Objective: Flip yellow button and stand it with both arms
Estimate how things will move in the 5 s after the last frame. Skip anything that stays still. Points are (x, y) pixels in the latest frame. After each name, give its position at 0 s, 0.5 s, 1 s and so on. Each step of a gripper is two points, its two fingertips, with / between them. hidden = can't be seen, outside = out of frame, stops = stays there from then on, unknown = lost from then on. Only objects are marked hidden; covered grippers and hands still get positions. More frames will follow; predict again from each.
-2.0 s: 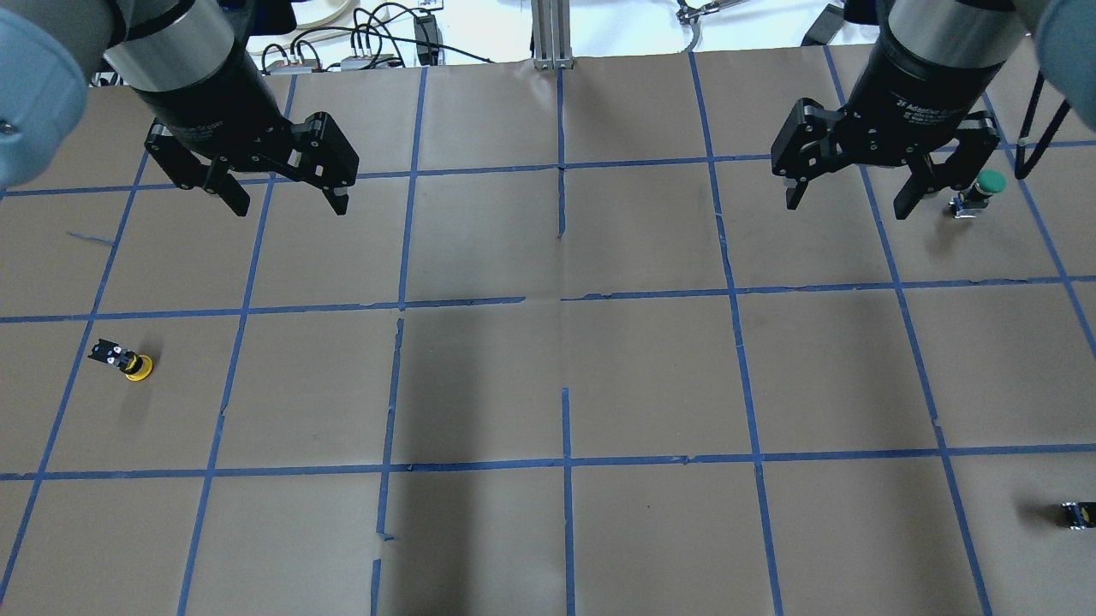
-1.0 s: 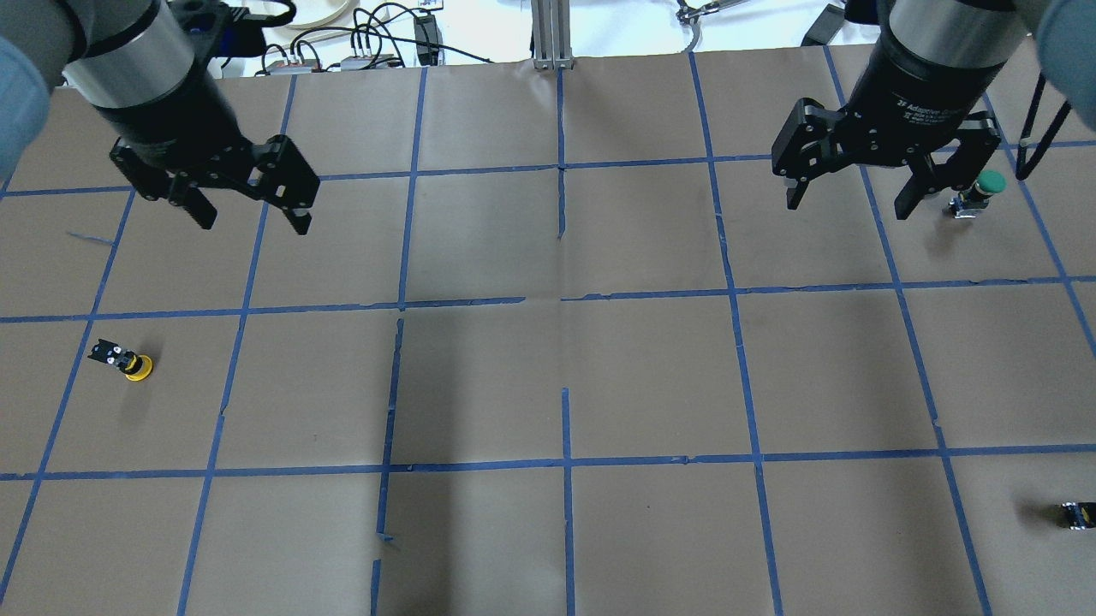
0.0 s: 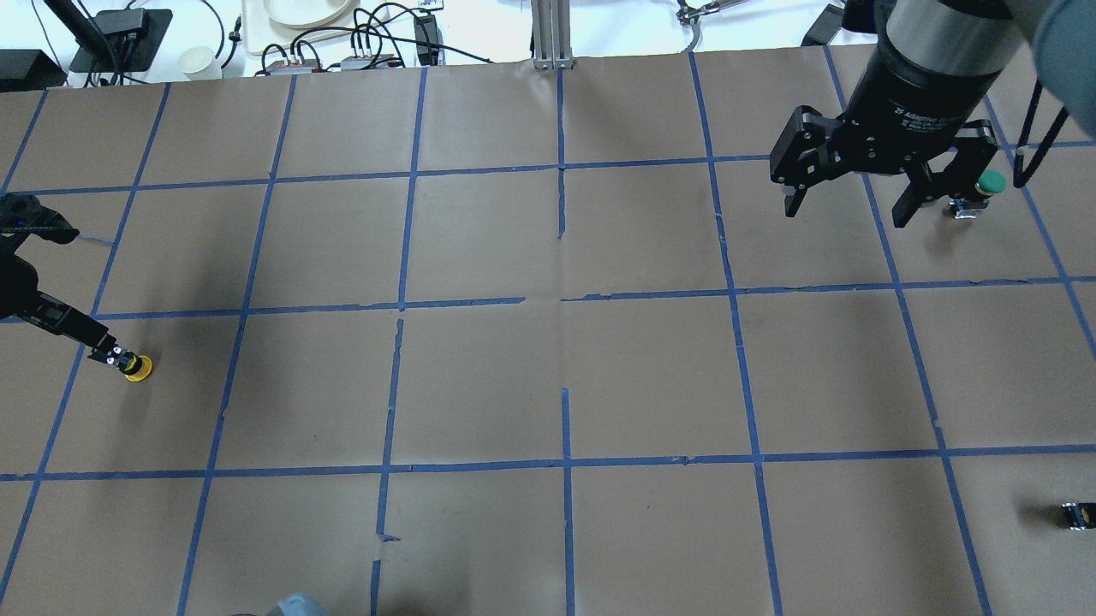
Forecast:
yellow push button: (122, 359) (122, 359) (122, 359) (122, 359) (125, 352) (139, 327) (238, 270) (373, 222) (447, 171) (511, 118) (558, 77)
robot's left gripper: (55, 321)/(110, 343) (64, 330)/(114, 353) (85, 340)/(133, 356) (92, 345)/(139, 359) (108, 354)/(129, 361) (116, 328)/(137, 335) (231, 261)/(251, 261) (366, 220)/(385, 211) (458, 168)/(471, 143) (518, 118)/(524, 80) (554, 90)/(559, 47)
robot's right gripper: (792, 210)/(890, 220) (790, 222)/(888, 231) (788, 228)/(885, 238) (787, 228)/(883, 237) (786, 225)/(882, 235) (787, 219)/(882, 229) (772, 201)/(862, 227) (712, 141)/(771, 210) (682, 81)/(714, 172) (658, 54)/(679, 152) (642, 14)/(654, 118)

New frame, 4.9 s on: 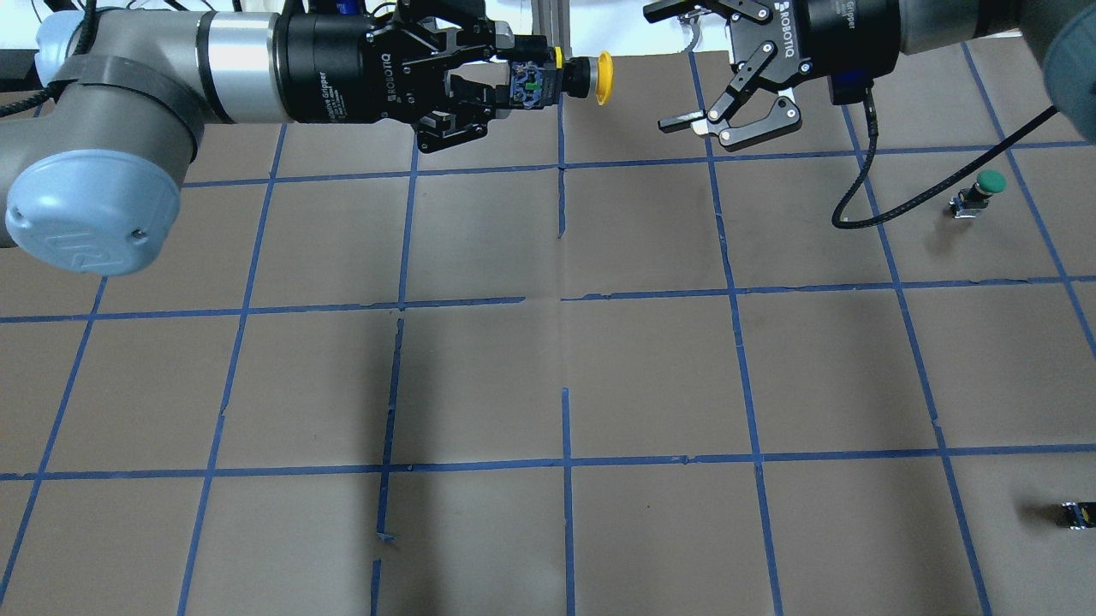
yellow push button: (557, 80) (562, 68) (567, 56) (569, 53) (569, 53) (569, 53) (569, 50) (598, 32) (693, 43) (762, 132) (846, 213)
robot's left gripper: (547, 94)/(551, 51) (561, 82)/(564, 36) (563, 72)/(564, 24) (563, 71)/(564, 22) (563, 72)/(564, 23) (563, 72)/(564, 23) (558, 81)/(560, 7) (535, 112)/(543, 2) (471, 188)/(513, 115) (359, 228)/(426, 188) (288, 209)/(366, 199)
robot's right gripper: (645, 23)/(659, 126) (628, 17)/(640, 121) (614, 16)/(623, 122) (611, 7)/(619, 117) (608, 8)/(617, 117) (598, 34)/(602, 96) (595, 37)/(599, 88) (620, 22)/(622, 72) (731, 3)/(730, 51) (778, 110)/(793, 147) (843, 189)/(872, 211)

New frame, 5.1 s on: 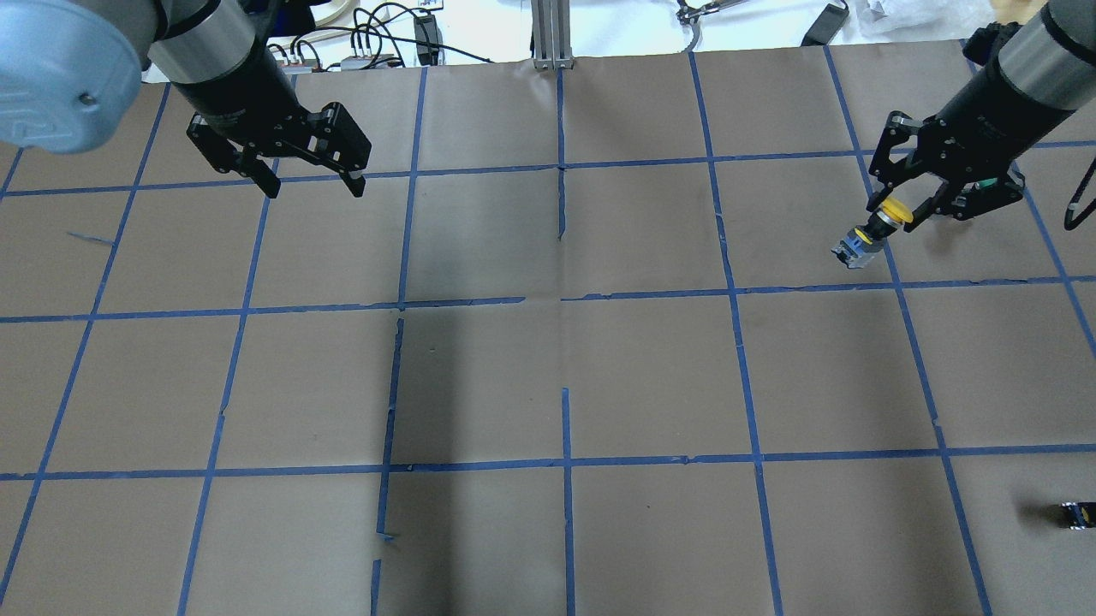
yellow push button: (872, 234) (951, 246) (1033, 260) (1019, 290) (1014, 304) (1015, 306) (1018, 315) stops
robot's left gripper: (283, 194)/(361, 192) (298, 181)/(375, 194) (266, 179)/(346, 195) stops
robot's right gripper: (870, 205)/(902, 223) (980, 226)/(1016, 241) (1031, 236)/(1065, 251) (1015, 267)/(1045, 285) (1013, 278)/(1041, 296) (1014, 279)/(1042, 297) (1022, 288)/(1049, 306) (1010, 286)/(1059, 318) (1012, 263)/(1077, 304) (988, 225)/(1064, 261) (884, 176)/(969, 201)

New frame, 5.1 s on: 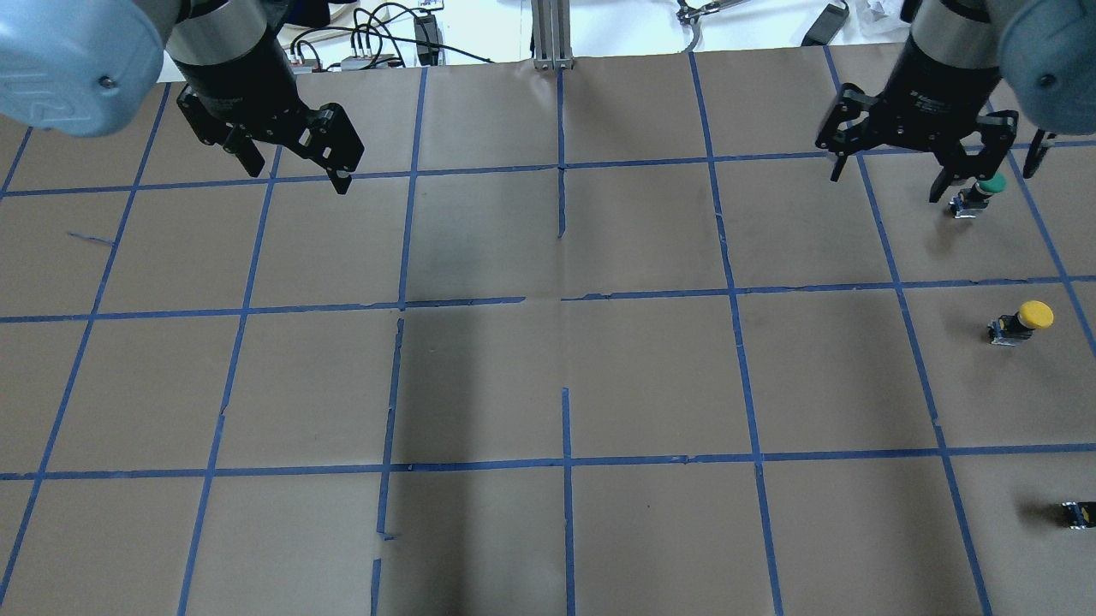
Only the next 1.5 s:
robot's right gripper: (843, 176)/(932, 196) (779, 202)/(874, 207) (792, 216)/(888, 221) (788, 226)/(886, 230)

